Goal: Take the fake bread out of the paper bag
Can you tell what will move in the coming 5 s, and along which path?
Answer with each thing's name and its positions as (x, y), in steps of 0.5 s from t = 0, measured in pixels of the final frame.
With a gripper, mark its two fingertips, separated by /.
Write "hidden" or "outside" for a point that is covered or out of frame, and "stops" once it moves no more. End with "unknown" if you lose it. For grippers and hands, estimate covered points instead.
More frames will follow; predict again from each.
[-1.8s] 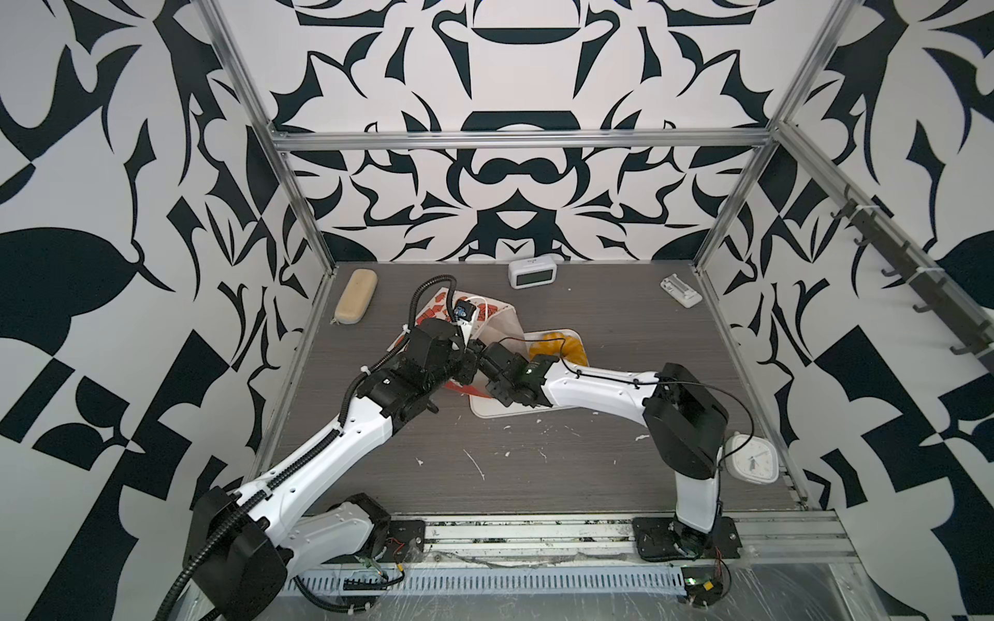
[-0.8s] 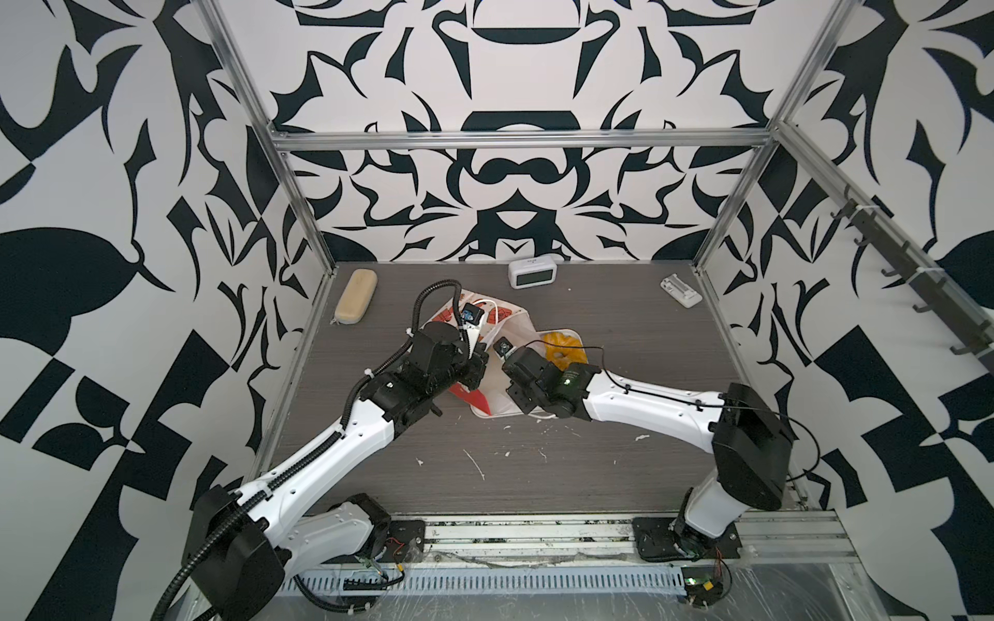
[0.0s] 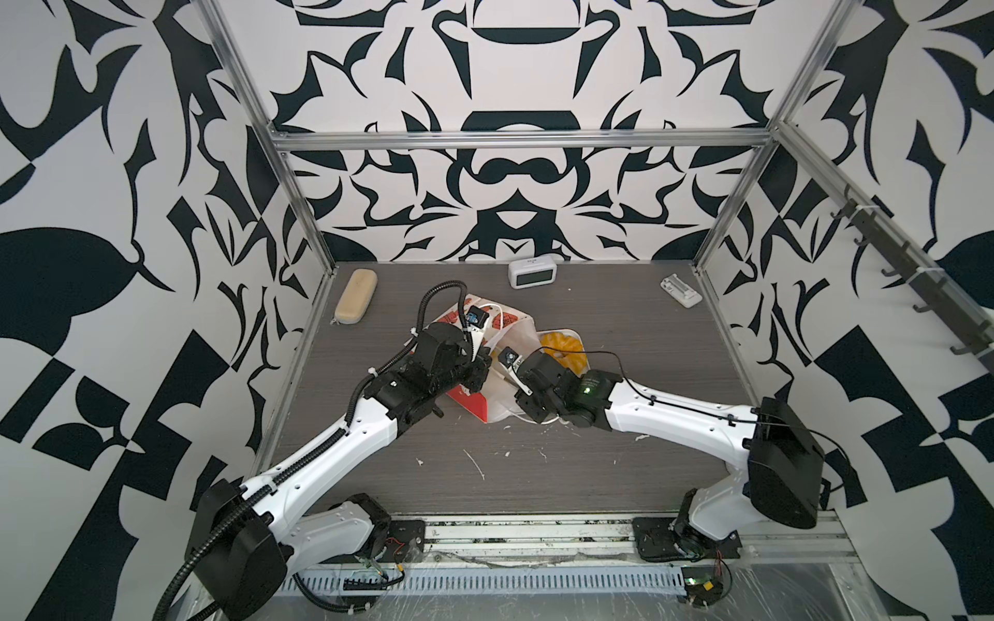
red and white paper bag: (485, 357) (479, 356) (474, 356) (472, 357) (470, 358) (463, 356) (453, 352) stops
robot's right gripper: (521, 393)/(533, 379) (514, 379)/(527, 363) (515, 383)/(525, 369) (514, 384)/(521, 375) (514, 392)/(520, 387) (507, 396)/(514, 391) (497, 389)/(504, 385) (501, 383)/(507, 379) (505, 378)/(512, 374) stops

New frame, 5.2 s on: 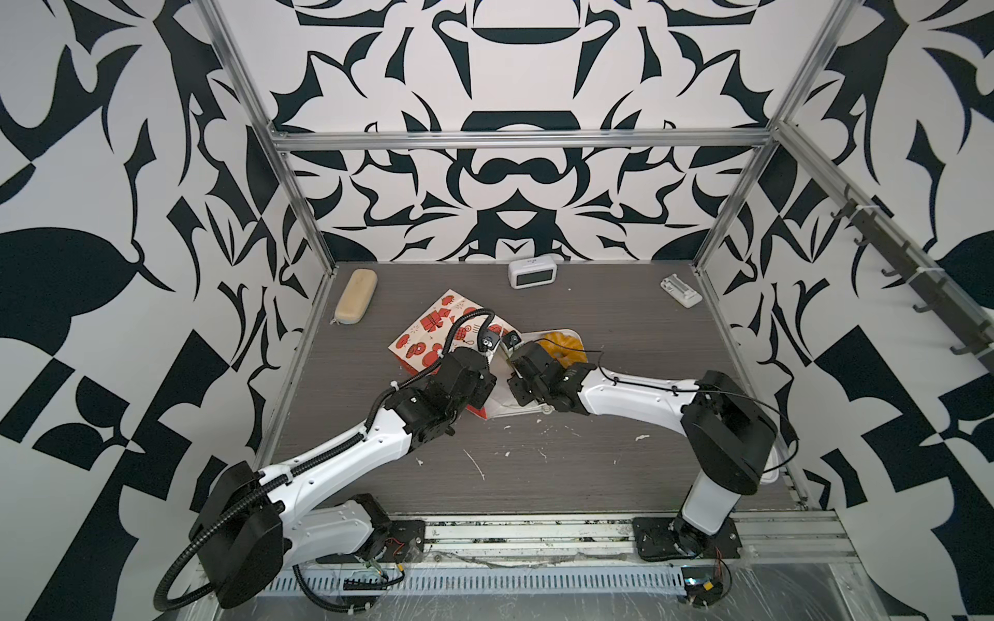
kitchen tongs: (511, 374) (511, 379) hidden hidden hidden hidden (503, 382) (516, 377) (529, 390) (542, 404) (535, 403)
robot's right gripper: (517, 376)/(524, 372) (516, 378)/(523, 374) (502, 371)/(508, 367) (503, 381)/(510, 377) (502, 390)/(510, 386) (498, 381)/(506, 377) (506, 375)/(513, 371) (515, 384)/(522, 381) (533, 391)/(539, 388) (539, 418)/(546, 414) (528, 420)/(539, 411)

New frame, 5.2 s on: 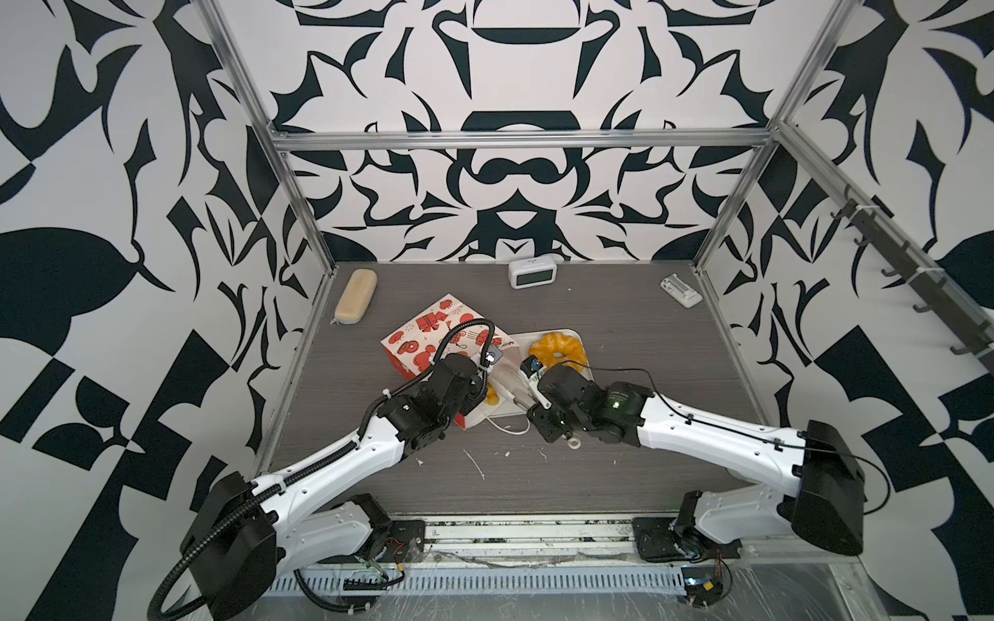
red and white paper bag: (455, 356) (454, 356) (453, 356) (453, 356) (453, 356) (453, 356) (450, 356) (442, 357) (433, 360) (425, 364) (424, 364)
fake croissant: (489, 391) (489, 392) (489, 391) (490, 391) (491, 391) (494, 390) (510, 380) (530, 353) (539, 328) (542, 318) (518, 350)
kitchen tongs: (533, 402) (522, 400) (513, 402) (511, 407) (514, 405) (526, 409) (556, 407) (580, 398) (582, 379) (579, 370) (552, 388)
robot's left gripper: (472, 367)/(472, 367) (472, 367)/(472, 367) (472, 367)/(472, 367) (472, 367)/(472, 367) (472, 367)/(472, 367) (472, 367)/(472, 367) (469, 359)/(469, 359) (455, 350)/(455, 350) (436, 351)/(436, 351) stops
robot's right gripper: (528, 416)/(543, 405) (518, 421)/(536, 406) (505, 419)/(521, 403) (508, 422)/(524, 407) (509, 421)/(524, 407) (517, 420)/(527, 410) (558, 428)/(567, 420) (574, 406)/(585, 399) (560, 382)/(570, 377) (580, 380)/(590, 376) (545, 401)/(554, 397)

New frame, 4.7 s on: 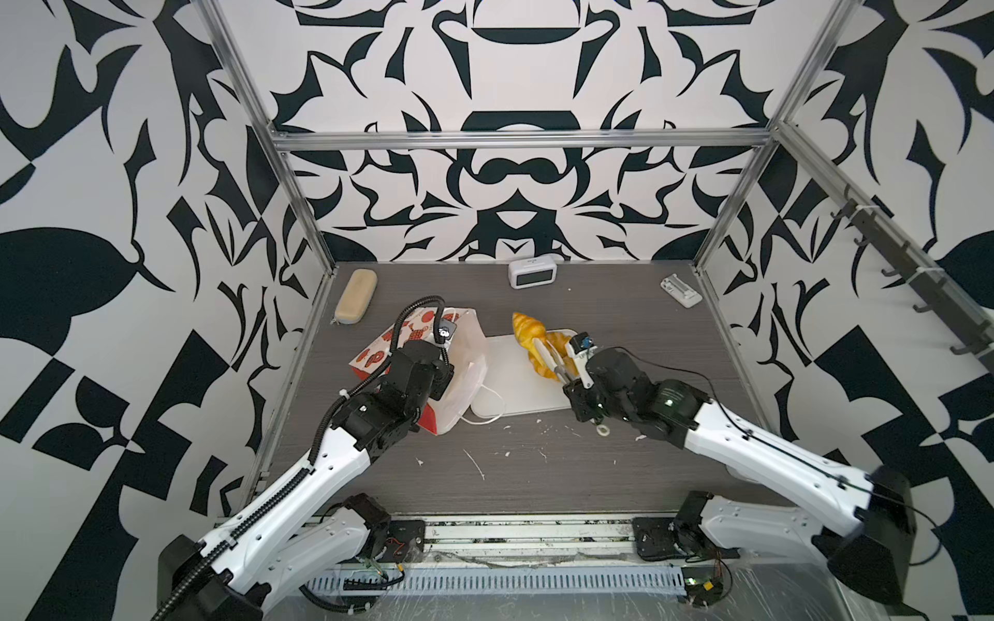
red and white paper bag: (424, 365) (424, 364) (424, 364) (425, 365) (426, 363) (424, 364) (416, 372) (407, 377) stops
fake croissant: (531, 338) (510, 357) (492, 373) (492, 374) (493, 378) (494, 382) hidden hidden hidden hidden (488, 366)
kitchen tongs: (568, 383) (541, 391) (520, 397) (528, 394) (525, 397) (508, 399) (473, 394) (463, 392) (458, 395) (453, 398) (451, 401)
robot's left gripper: (434, 349)/(434, 349) (430, 347)/(430, 347) (430, 347)/(430, 347) (432, 348)/(432, 348) (440, 352)/(440, 352) (440, 355)/(440, 355) (430, 362)/(430, 362) (423, 368)/(423, 368) stops
robot's right gripper: (564, 390)/(574, 385) (535, 407)/(544, 402) (515, 409)/(527, 402) (524, 405)/(541, 396) (556, 390)/(572, 382) (499, 416)/(512, 403) (462, 406)/(476, 392) (456, 405)/(470, 390) (448, 412)/(463, 396) (438, 411)/(451, 396) (441, 408)/(448, 401)

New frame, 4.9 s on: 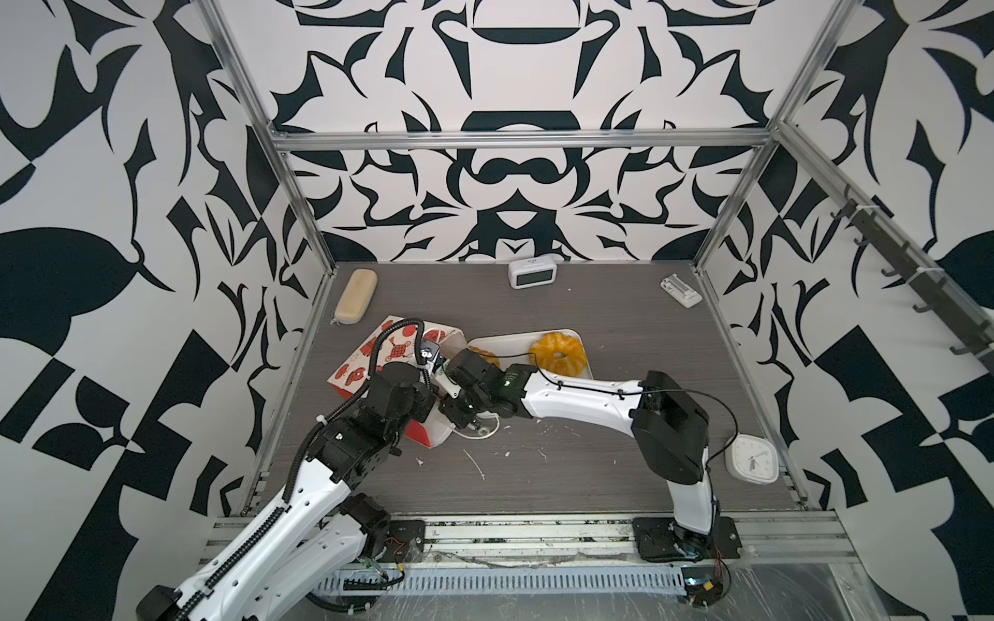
red and white paper bag: (401, 376) (411, 374) (420, 373) (430, 371) (414, 369) (404, 369) (404, 367) (404, 365) (405, 366) (402, 362) (416, 362)
kitchen tongs: (449, 401) (460, 403) (472, 406) (483, 408) (467, 403) (461, 395) (463, 390) (463, 390) (466, 396) (464, 390) (480, 393)
robot's left gripper: (423, 371)/(423, 371) (423, 370)/(423, 370) (427, 368)/(427, 368) (436, 368)/(436, 368) (438, 371)/(438, 371) (430, 372)/(430, 372) (433, 371)/(433, 371) (436, 371)/(436, 371) (440, 376)/(440, 376) (438, 375)/(438, 375) (450, 372)/(450, 372)
robot's right gripper: (440, 410)/(447, 402) (457, 405)/(464, 398) (479, 416)/(486, 410) (477, 416)/(484, 411) (460, 411)/(466, 407) (456, 400)/(462, 396) (458, 395)/(464, 393) (458, 399)/(464, 395) (461, 402)/(467, 399) (463, 394)/(469, 390) (476, 403)/(482, 398)

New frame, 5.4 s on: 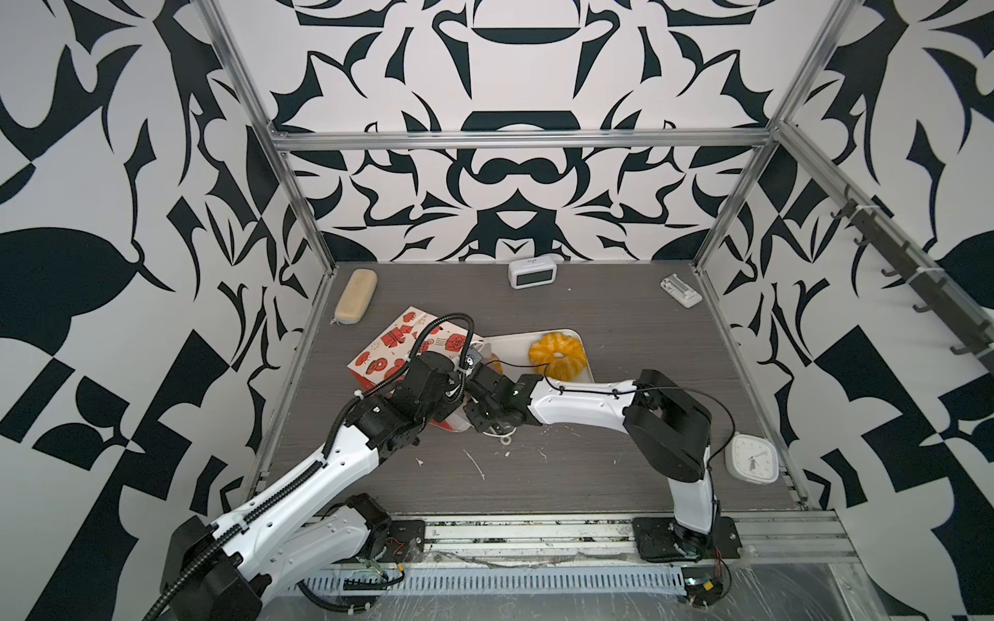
red and white paper bag: (418, 365) (411, 362) (407, 360) (403, 358) (399, 358) (406, 359) (410, 361) (412, 364) (414, 367) (431, 371) (446, 373)
yellow fake bread: hidden hidden hidden hidden hidden hidden hidden hidden hidden (443, 387) (455, 366)
kitchen tongs: (474, 405) (475, 395) (473, 386) (467, 383) (463, 381) (470, 389) (470, 394) (467, 396) (465, 400) (481, 408) (499, 405)
robot's left gripper: (450, 376)/(450, 376) (444, 380)/(444, 380) (446, 378)/(446, 378) (444, 378)/(444, 378) (442, 377)/(442, 377) (446, 379)/(446, 379) (441, 376)/(441, 376) (431, 366)/(431, 366) (434, 360)/(434, 360) (432, 346)/(432, 346) (431, 348)/(431, 348)
robot's right gripper: (472, 409)/(479, 404) (473, 399)/(478, 394) (472, 390)/(477, 385) (465, 390)/(470, 386) (454, 384)/(459, 379) (465, 393)/(471, 389) (465, 392)/(471, 388) (457, 401)/(464, 398) (459, 403)/(466, 399) (478, 417)/(485, 412) (496, 412)/(503, 407)

